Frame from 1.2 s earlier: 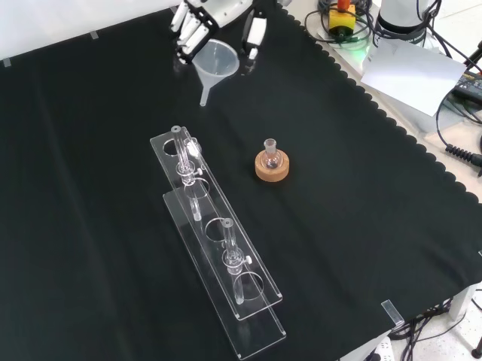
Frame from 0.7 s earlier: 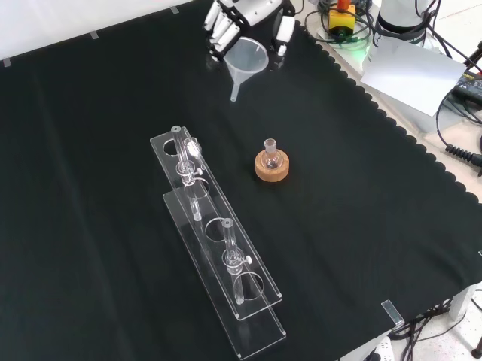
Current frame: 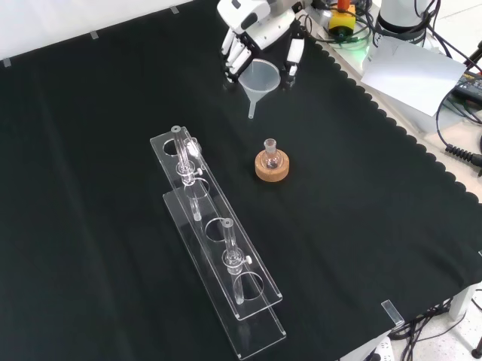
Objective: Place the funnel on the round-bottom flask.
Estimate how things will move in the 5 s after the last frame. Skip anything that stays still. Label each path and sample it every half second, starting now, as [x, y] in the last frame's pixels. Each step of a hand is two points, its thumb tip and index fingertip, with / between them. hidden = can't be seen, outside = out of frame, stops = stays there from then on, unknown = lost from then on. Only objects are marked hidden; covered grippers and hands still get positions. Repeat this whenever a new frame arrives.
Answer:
translucent plastic funnel: [258, 83] [264, 94] [271, 100] [279, 105] [280, 107] [277, 109] [275, 110] [273, 112] [272, 115] [272, 117] [270, 120]
white five-fingered robot hand: [288, 86]/[229, 87] [293, 99]/[237, 100] [300, 103]/[244, 106] [307, 108]/[251, 111] [309, 110]/[253, 113] [306, 111]/[250, 115] [303, 112]/[248, 117] [300, 115]/[246, 120] [299, 118]/[245, 123] [299, 119]/[246, 125] [297, 122]/[243, 129]

